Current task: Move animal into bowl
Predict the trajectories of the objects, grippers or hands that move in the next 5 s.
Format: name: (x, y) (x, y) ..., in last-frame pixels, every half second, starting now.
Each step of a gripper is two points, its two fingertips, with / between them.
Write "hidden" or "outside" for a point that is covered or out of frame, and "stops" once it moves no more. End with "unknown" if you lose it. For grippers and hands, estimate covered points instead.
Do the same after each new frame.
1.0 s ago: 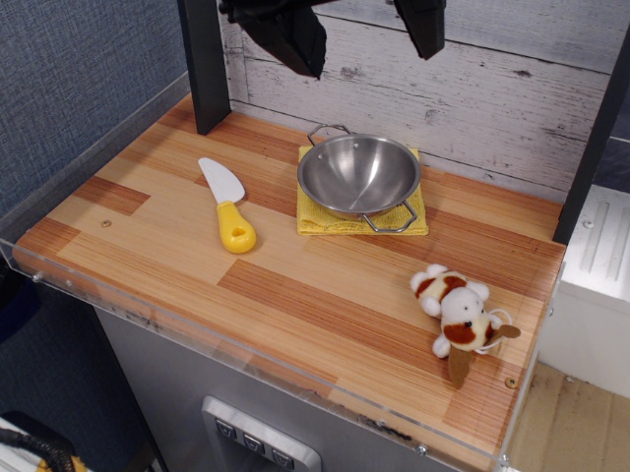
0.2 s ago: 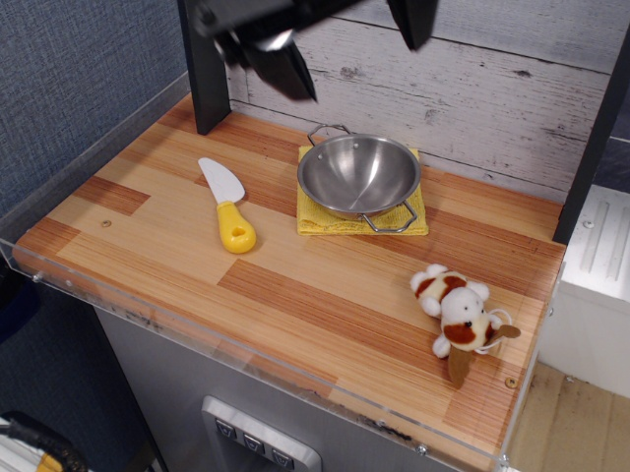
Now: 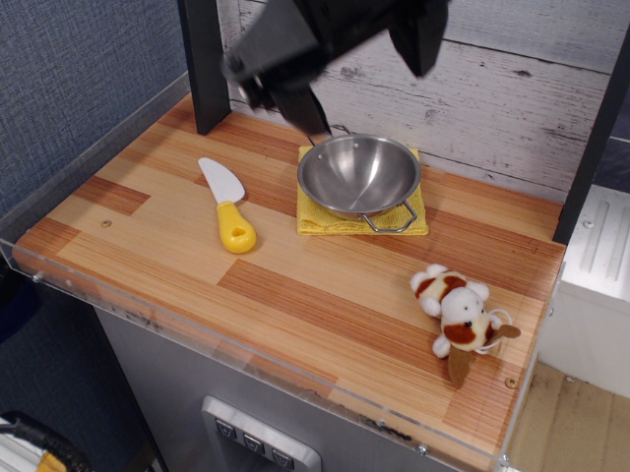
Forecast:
white and brown plush dog: (460, 313) (460, 313) (460, 313) (460, 313) (465, 310) (465, 310) (460, 309) (468, 259) (468, 147) (419, 109) (367, 120)
black robot gripper: (326, 136)/(422, 76) (370, 226)/(447, 157) (407, 274)/(470, 211) (423, 298)/(489, 248) (440, 329)/(505, 285) (437, 336)/(498, 296) (438, 327)/(481, 300) (445, 279)/(492, 249) (442, 172)/(494, 135) (397, 134)/(444, 99) (348, 140)/(388, 109)

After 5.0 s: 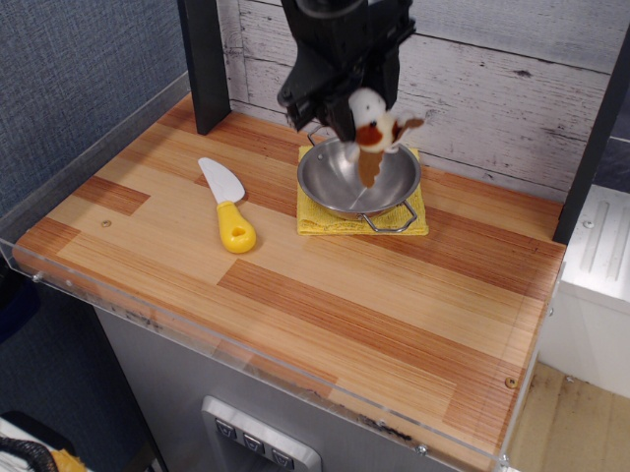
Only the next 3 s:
white and brown plush dog: (367, 120) (368, 158) (362, 182) stops
black robot gripper: (348, 140)/(388, 109) (351, 177)/(388, 149) (346, 200)/(382, 174) (338, 209)/(380, 175) (338, 212)/(387, 175) (342, 162)/(394, 118) (345, 82)/(406, 24)

